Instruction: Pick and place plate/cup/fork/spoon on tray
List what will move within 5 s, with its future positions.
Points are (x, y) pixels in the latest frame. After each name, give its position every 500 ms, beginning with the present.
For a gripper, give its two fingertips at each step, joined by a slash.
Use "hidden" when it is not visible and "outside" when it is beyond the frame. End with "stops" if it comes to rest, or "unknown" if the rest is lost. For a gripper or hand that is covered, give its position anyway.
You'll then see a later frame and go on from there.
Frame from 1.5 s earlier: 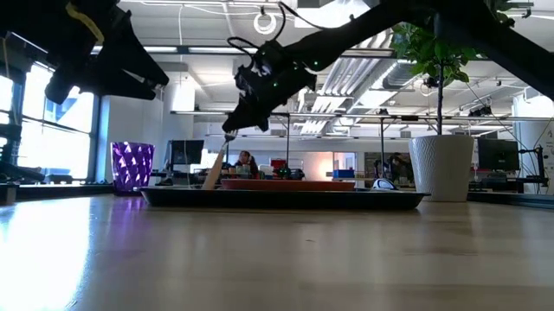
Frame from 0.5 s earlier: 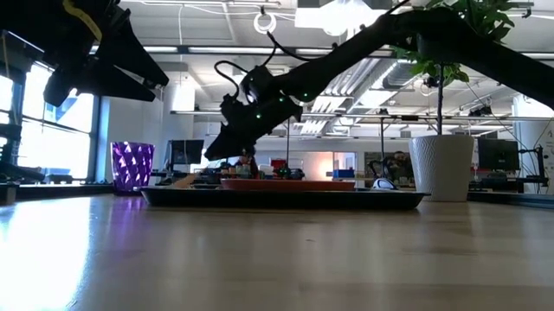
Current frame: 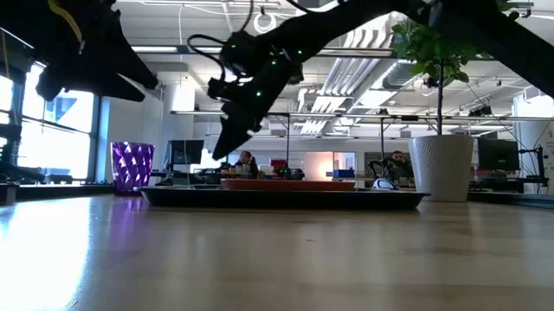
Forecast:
robot's left gripper: (145, 96)/(156, 84) (138, 83)/(147, 70) (143, 83)/(152, 72) (146, 77)/(154, 66) (145, 66)/(152, 56) (138, 3)/outside (143, 5)/outside (148, 13)/(154, 3) (155, 26)/(164, 18) (162, 61)/(172, 57) (146, 75)/(157, 71)
robot's right gripper: (213, 158)/(218, 157) (206, 188)/(208, 186) (217, 199)/(218, 198) (209, 200)/(209, 200) (189, 161)/(189, 161) (156, 109)/(157, 110) (151, 96)/(162, 100) (145, 107)/(159, 108) (172, 101)/(184, 109) (159, 104)/(168, 112) (167, 85)/(168, 87)

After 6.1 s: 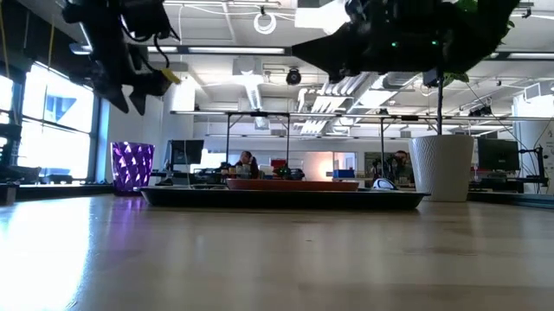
purple faceted cup: (132, 168) (132, 168) (132, 168) (134, 166) (142, 165) (148, 165) (155, 166) (164, 168) (164, 168) (164, 168) (145, 137)
robot's left gripper: (130, 110)/(143, 113) (140, 126)/(152, 126) (129, 140)/(140, 144) (127, 148)/(137, 153) (127, 154)/(132, 157) (139, 148)/(141, 149) (153, 144)/(155, 145) (156, 137)/(159, 139) (145, 143)/(158, 146) (144, 157)/(151, 159) (137, 123)/(137, 123)
robot's right gripper: (290, 51)/(290, 51) (314, 73)/(310, 83) (327, 60)/(322, 76) (330, 73)/(326, 88) (330, 83)/(327, 95) (330, 83)/(327, 95) (330, 82)/(327, 94) (328, 84)/(325, 96) (335, 104)/(332, 114) (334, 101)/(331, 112) (355, 16)/(348, 36)

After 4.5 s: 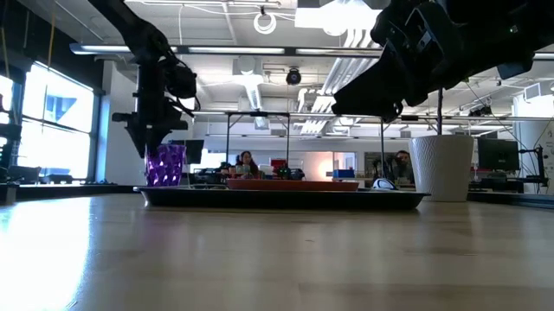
purple faceted cup: (164, 168) (145, 137) (217, 65) (319, 88) (397, 89) (483, 111) (442, 130) (447, 137) (452, 144) (457, 151) (457, 151)
robot's left gripper: (144, 157)/(151, 159) (137, 123)/(137, 123) (202, 65)/(202, 65) (298, 88)/(298, 88) (367, 90)/(368, 90) (433, 104)/(434, 104) (412, 115)/(413, 114) (421, 112)/(425, 109) (442, 114)/(452, 109) (430, 33)/(439, 26) (332, 23)/(337, 15)
robot's right gripper: (334, 101)/(331, 112) (355, 16)/(348, 36) (397, 36)/(401, 48) (499, 14)/(494, 32) outside outside outside outside (527, 47)/(529, 61) (480, 13)/(480, 28) (425, 30)/(425, 45)

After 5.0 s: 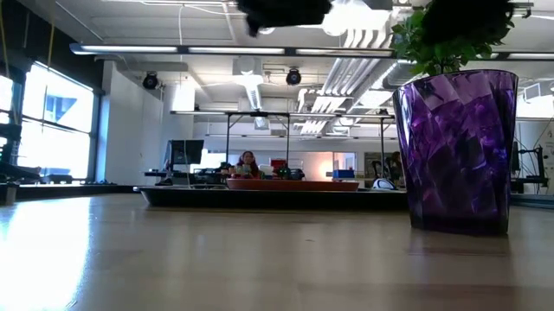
purple faceted cup: (457, 151) (457, 151) (457, 151) (465, 149) (410, 139) (354, 137) (358, 169) stops
robot's left gripper: (332, 23)/(337, 15) (225, 52)/(224, 44) (222, 58)/(223, 51) (221, 62)/(222, 55) (219, 74)/(221, 70) (207, 100)/(209, 98) (209, 96)/(211, 95) (216, 79)/(219, 76) (211, 75)/(215, 73) (213, 60)/(216, 56) (211, 41)/(210, 37)
robot's right gripper: (425, 30)/(425, 45) (413, 94)/(411, 103) (429, 96)/(422, 108) (435, 128)/(428, 134) (369, 76)/(369, 76) (362, 121)/(362, 121) (365, 157)/(365, 157) (360, 156)/(361, 156) (357, 149)/(362, 148) (343, 78)/(348, 80) (355, 64)/(356, 76)

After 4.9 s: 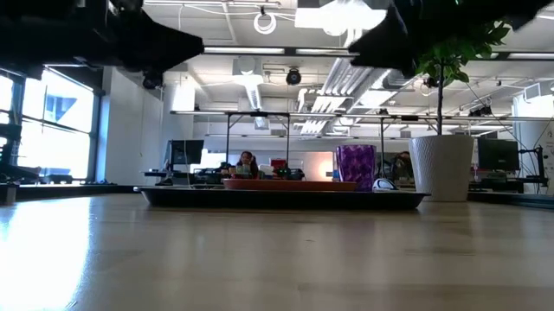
robot's left gripper: (204, 48)/(203, 44) (202, 40)/(202, 40) (175, 46)/(175, 46) (168, 50)/(168, 50) (158, 56)/(158, 56) (155, 74)/(155, 74) (154, 90)/(154, 90) (155, 94)/(155, 94) (156, 85)/(156, 85) stops
robot's right gripper: (344, 46)/(346, 59) (368, 40)/(367, 50) (399, 26)/(399, 27) (419, 26)/(419, 26) (431, 33)/(431, 33) (436, 55)/(436, 55) (438, 79)/(438, 79) (434, 80)/(434, 80) stops

